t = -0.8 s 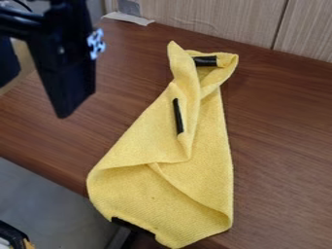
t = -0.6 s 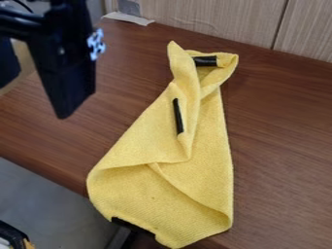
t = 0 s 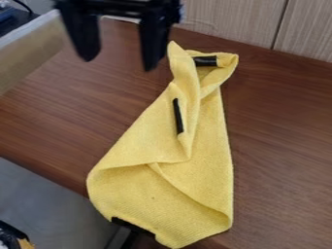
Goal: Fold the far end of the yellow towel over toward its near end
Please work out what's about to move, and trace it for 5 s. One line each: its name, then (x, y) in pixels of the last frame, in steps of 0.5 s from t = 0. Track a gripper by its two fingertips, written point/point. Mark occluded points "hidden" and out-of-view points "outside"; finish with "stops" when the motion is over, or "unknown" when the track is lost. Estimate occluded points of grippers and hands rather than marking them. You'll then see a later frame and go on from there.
yellow towel: (172, 162) (172, 162) (172, 162) (172, 162) (171, 162) (171, 160) (170, 154) (167, 164) (167, 171) stops
black robot gripper: (89, 59)/(149, 69) (126, 61)/(177, 67) (155, 62)/(198, 65) (168, 64)/(203, 65) (177, 67)/(189, 68) (178, 52)/(189, 55) (179, 25)/(191, 31) (164, 74)/(175, 81) (148, 120)/(159, 128) (140, 150)/(151, 160) (134, 142)/(158, 159)

